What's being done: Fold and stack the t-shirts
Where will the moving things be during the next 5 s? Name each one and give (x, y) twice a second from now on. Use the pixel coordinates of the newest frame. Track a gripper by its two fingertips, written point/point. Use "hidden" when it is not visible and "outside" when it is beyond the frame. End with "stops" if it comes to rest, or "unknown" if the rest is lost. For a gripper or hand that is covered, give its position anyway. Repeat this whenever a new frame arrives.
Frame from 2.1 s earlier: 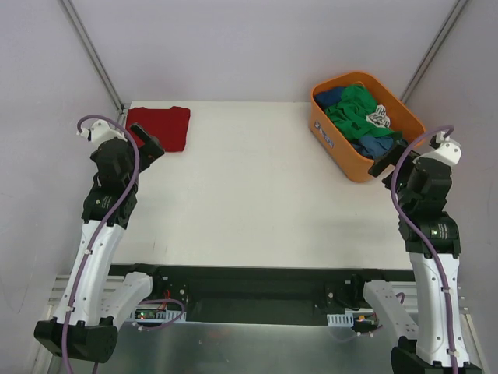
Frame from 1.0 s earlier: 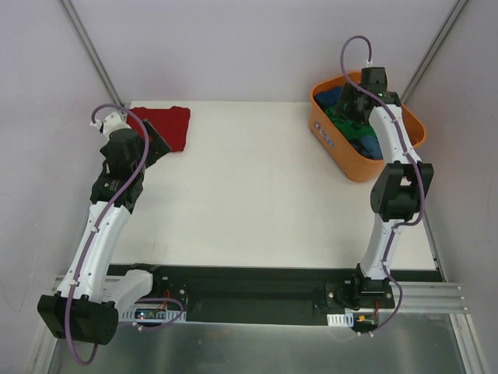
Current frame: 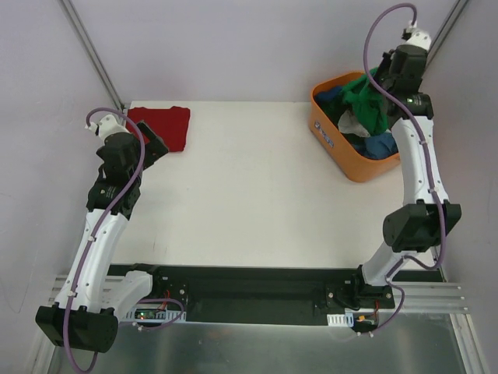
green t-shirt: (367, 101) (378, 64) (312, 108) (252, 193) (251, 193) (251, 193) (251, 193) (234, 195) (215, 198) stops
robot's left gripper: (134, 155)/(159, 138) (134, 156)/(160, 140) (138, 159)/(163, 143) (139, 169)/(163, 151) (164, 217)/(185, 199) (179, 232)/(187, 225) (185, 216)/(185, 216) (169, 178)/(170, 178) (143, 173)/(143, 172) (144, 174)/(145, 173) (146, 175)/(147, 175)
robot's right gripper: (377, 75)/(377, 76) outside (317, 14)/(317, 14) (308, 136)/(331, 138) (316, 170)/(344, 171) (308, 172)/(334, 175) (306, 174)/(332, 177) (294, 174)/(318, 176) (289, 155)/(312, 161) (280, 150)/(298, 154) (284, 153)/(296, 156)

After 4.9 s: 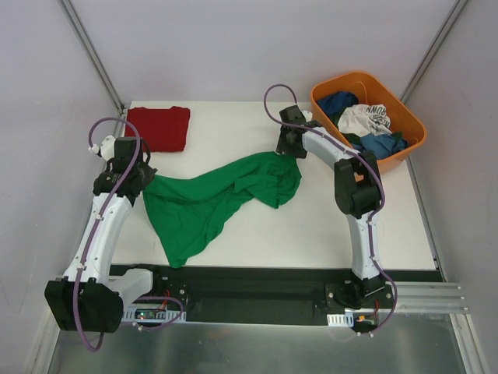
green t-shirt: (212, 200) (212, 200) (214, 186) (248, 126) (244, 192) (261, 217) stops
robot's left gripper: (146, 175)/(147, 174) (146, 174)/(147, 174) (140, 159)/(141, 158) (95, 140)/(95, 140) (95, 140)/(95, 140) (167, 191)/(168, 191) (170, 183)/(170, 182) stops
robot's right gripper: (283, 153)/(296, 156) (288, 158)/(296, 160) (300, 141)/(300, 141) (364, 85)/(364, 85) (382, 103)/(382, 103) (325, 162)/(326, 162) (314, 165)/(334, 167) (315, 215)/(326, 218) (318, 217)/(325, 219) (320, 215)/(323, 216) (319, 215)/(319, 215)

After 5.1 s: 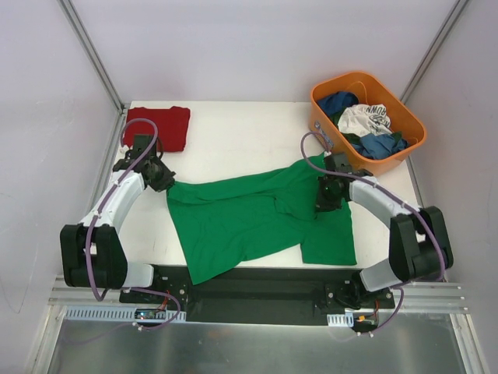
green t-shirt: (261, 214) (258, 202) (257, 183) (242, 174) (227, 103) (242, 118) (249, 167) (247, 178) (247, 178) (246, 187) (244, 200)
robot's left gripper: (172, 183)/(172, 182) (160, 156)/(161, 156) (122, 137)/(122, 136) (110, 93)/(110, 93) (123, 25)/(124, 24) (146, 116)/(146, 115) (163, 218)/(177, 201) (162, 213)/(181, 192) (188, 204)/(208, 188) (182, 229)/(202, 210) (168, 236)/(188, 216)
robot's right gripper: (317, 209)/(317, 209) (334, 145)/(334, 145) (381, 115)/(381, 115) (393, 72)/(393, 72) (344, 20)/(344, 20) (337, 114)/(337, 114) (333, 209)/(338, 210) (319, 206)/(344, 210) (290, 205)/(313, 207) (294, 236)/(318, 240) (299, 230)/(324, 231)

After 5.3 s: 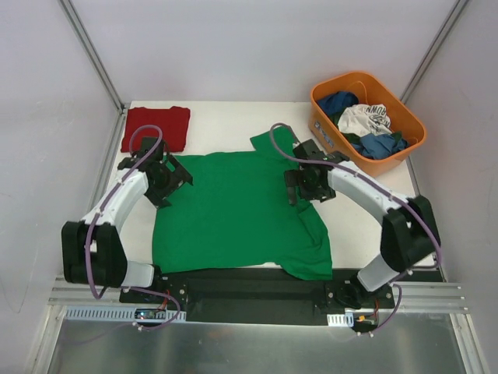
orange laundry basket: (366, 126) (366, 126) (366, 126) (366, 126) (367, 127) (366, 130) (352, 137) (369, 131) (380, 127) stops
robot's left gripper: (171, 203)/(191, 185) (176, 214)/(196, 197) (173, 214)/(193, 197) (173, 214)/(193, 197) (169, 215)/(188, 196) stops
robot's right gripper: (294, 204)/(320, 200) (306, 209)/(331, 206) (330, 208)/(357, 211) (292, 177)/(318, 175) (313, 176)/(337, 173) (319, 180)/(344, 177) (279, 189)/(302, 187) (303, 180)/(327, 181) (292, 182)/(315, 182) (296, 190)/(320, 191) (304, 180)/(329, 179)

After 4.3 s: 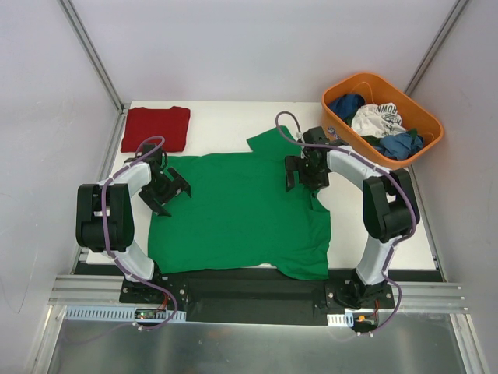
green t-shirt: (241, 209) (241, 209) (241, 209) (247, 204) (256, 195) (257, 191) stops
robot's left gripper: (168, 214)/(188, 197) (168, 214)/(188, 197) (166, 207)/(186, 189) (175, 192)/(195, 176) (187, 171)/(206, 157) (193, 164)/(213, 152) (156, 215)/(175, 194) (157, 235)/(164, 224) (159, 229)/(162, 224) (160, 223)/(161, 223) (163, 220)/(164, 219)
robot's right gripper: (288, 190)/(311, 190) (311, 180)/(336, 180) (280, 187)/(304, 182) (287, 188)/(310, 185) (304, 174)/(328, 173) (305, 166)/(329, 165) (297, 175)/(322, 172) (295, 191)/(320, 189) (296, 190)/(321, 188) (298, 208)/(323, 202) (298, 269)/(317, 258)

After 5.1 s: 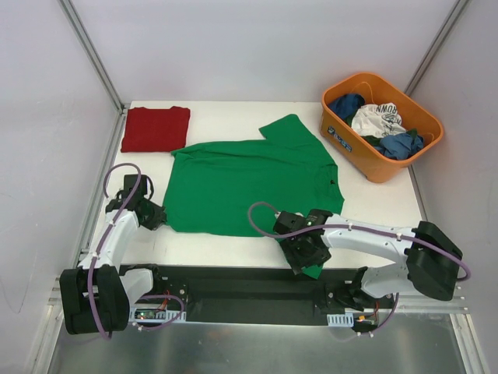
green t-shirt: (257, 190) (257, 190) (257, 191) (256, 195) (254, 207) (253, 209) (252, 202) (254, 197) stops
robot's left gripper: (163, 220)/(164, 220) (164, 220)/(164, 219) (164, 220)/(164, 220) (160, 231)/(160, 230) (158, 251)/(158, 250) (156, 252)/(157, 251) (156, 230)/(157, 229) (158, 209)/(158, 209) (150, 211)/(164, 189) (161, 205)/(179, 184) (171, 205)/(191, 186)
robot's right gripper: (300, 273)/(317, 265) (304, 273)/(313, 269) (312, 258)/(312, 258) (314, 274)/(314, 274) (314, 292)/(314, 292) (308, 278)/(308, 278) (308, 230)/(308, 230) (309, 204)/(309, 204) (311, 187)/(324, 185) (291, 200)/(314, 201) (276, 207)/(297, 210)

